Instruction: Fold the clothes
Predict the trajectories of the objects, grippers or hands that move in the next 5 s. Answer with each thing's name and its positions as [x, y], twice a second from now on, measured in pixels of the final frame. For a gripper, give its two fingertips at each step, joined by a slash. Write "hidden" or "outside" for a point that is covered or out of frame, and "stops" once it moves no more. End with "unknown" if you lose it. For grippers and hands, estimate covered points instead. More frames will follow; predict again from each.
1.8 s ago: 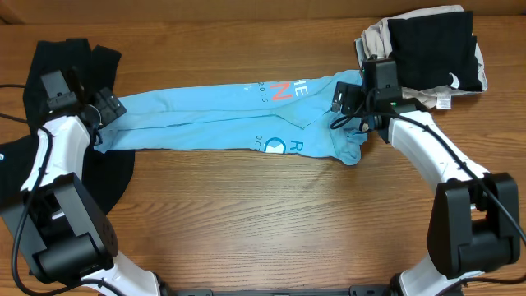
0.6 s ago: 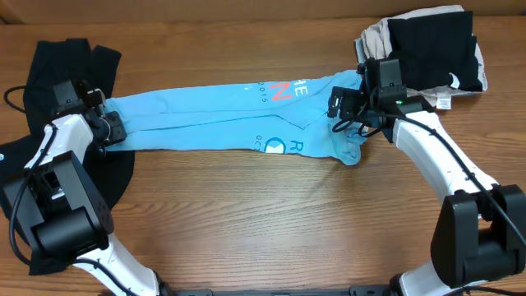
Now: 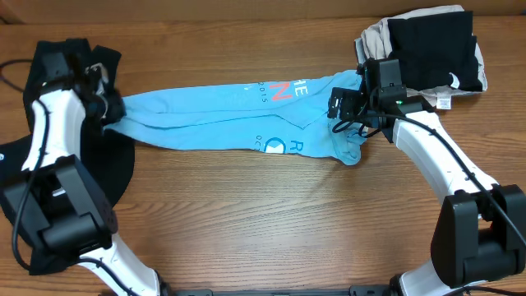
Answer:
light blue t-shirt: [249, 117] [261, 116] [273, 116] [280, 116] stops
robot's left gripper: [122, 112]/[122, 112] [181, 103]/[182, 103] [220, 89]/[220, 89] [256, 91]/[263, 94] [193, 80]/[232, 79] [192, 109]/[218, 105] [199, 111]/[217, 108] [203, 106]/[217, 104] [204, 111]/[215, 109] [210, 104]/[210, 104] [257, 74]/[257, 74]
robot's right gripper: [330, 103]/[366, 109] [331, 109]/[367, 115] [332, 113]/[368, 119] [333, 113]/[369, 120] [339, 111]/[375, 120] [339, 111]/[375, 120] [339, 112]/[375, 120] stops

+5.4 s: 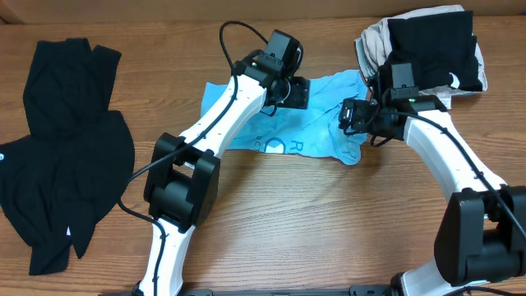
light blue t-shirt: [284, 117] [284, 117] [284, 117] [284, 117] [295, 120] [323, 127] [326, 129] [310, 124] stops
robot's left gripper: [281, 94]/[309, 95] [237, 72]/[276, 73] [192, 56]/[234, 56] [184, 56]/[226, 57] [180, 57]/[223, 59] [146, 61]/[190, 59] [137, 63]/[181, 60] stops
robot's right gripper: [341, 118]/[377, 125] [350, 111]/[384, 121] [334, 113]/[363, 123] [324, 107]/[343, 115] [339, 121]/[340, 121] [390, 119]/[390, 119] [339, 95]/[340, 95] [268, 119]/[301, 121] [350, 95]/[383, 113] [348, 125]/[372, 136] [352, 123]/[369, 128]

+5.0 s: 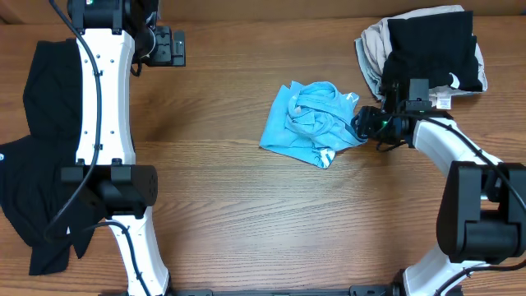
light blue t-shirt: [311, 123] [311, 123] [307, 117] [303, 112] [300, 112] [300, 112] [300, 112] [294, 114] [286, 124] stops
robot's left gripper: [138, 61]/[182, 58] [138, 60]/[182, 58] [138, 60]/[182, 58] [138, 60]/[182, 58] [138, 60]/[182, 57] [138, 59]/[182, 56] [138, 59]/[182, 56] [138, 59]/[182, 56] [138, 59]/[182, 56] [139, 59]/[183, 58] [146, 74]/[187, 73]
robot's right gripper: [352, 123]/[369, 128] [350, 127]/[359, 129] [347, 103]/[347, 103] [296, 63]/[297, 63] [283, 90]/[313, 93] [296, 106]/[315, 108] [308, 112]/[309, 113] [281, 131]/[281, 131] [241, 162]/[268, 157] [280, 148]/[307, 146] [304, 159]/[326, 156]

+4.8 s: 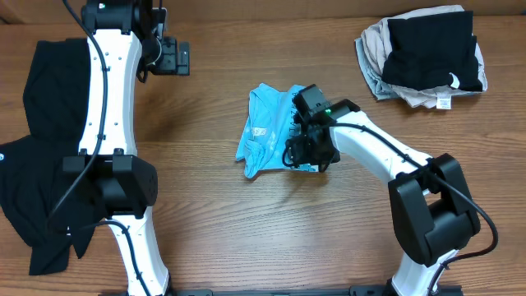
light blue t-shirt: [284, 130] [289, 125] [313, 125] [321, 126] [324, 131] [327, 133] [331, 133] [332, 133] [330, 132] [331, 131] [362, 150]
robot's right gripper: [292, 162]/[318, 159] [319, 143]/[343, 142] [354, 109]/[392, 113] [294, 131]/[328, 131] [310, 173]/[343, 173] [332, 160]/[370, 167] [334, 110]/[357, 142] [336, 132]/[348, 165] [317, 137]/[328, 162] [323, 141]/[333, 159] [365, 151]/[386, 182]

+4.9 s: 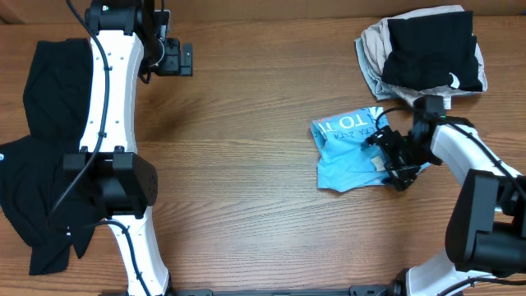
light blue t-shirt: [362, 150] [363, 150] [360, 150] [356, 123] [381, 45] [414, 43] [432, 45] [438, 48] stops
robot's right gripper: [364, 150]/[385, 181] [366, 158]/[383, 178] [371, 165]/[372, 166] [369, 113]/[371, 114] [404, 24]/[406, 25] [447, 11]/[448, 12] [439, 48]/[462, 74] [487, 18]/[524, 43] [479, 47]/[521, 71] [470, 33]/[512, 53] [401, 61]/[451, 56]

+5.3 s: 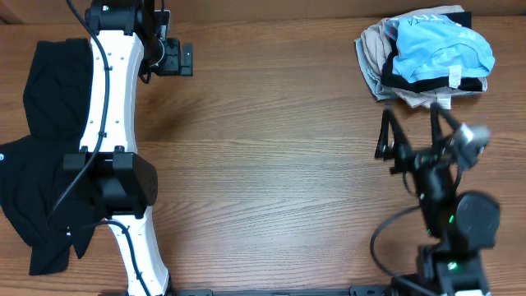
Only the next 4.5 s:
robot's left gripper: [150, 71]/[190, 69] [150, 71]/[190, 69] [150, 71]/[190, 69] [150, 71]/[190, 69] [150, 71]/[190, 69] [174, 64]/[216, 67] [149, 85]/[198, 89] [143, 133]/[189, 138] [140, 168]/[184, 169] [140, 172]/[184, 174]
robot's right gripper: [387, 115]/[431, 109] [381, 157]/[422, 152] [375, 164]/[414, 162] [371, 168]/[409, 167] stops

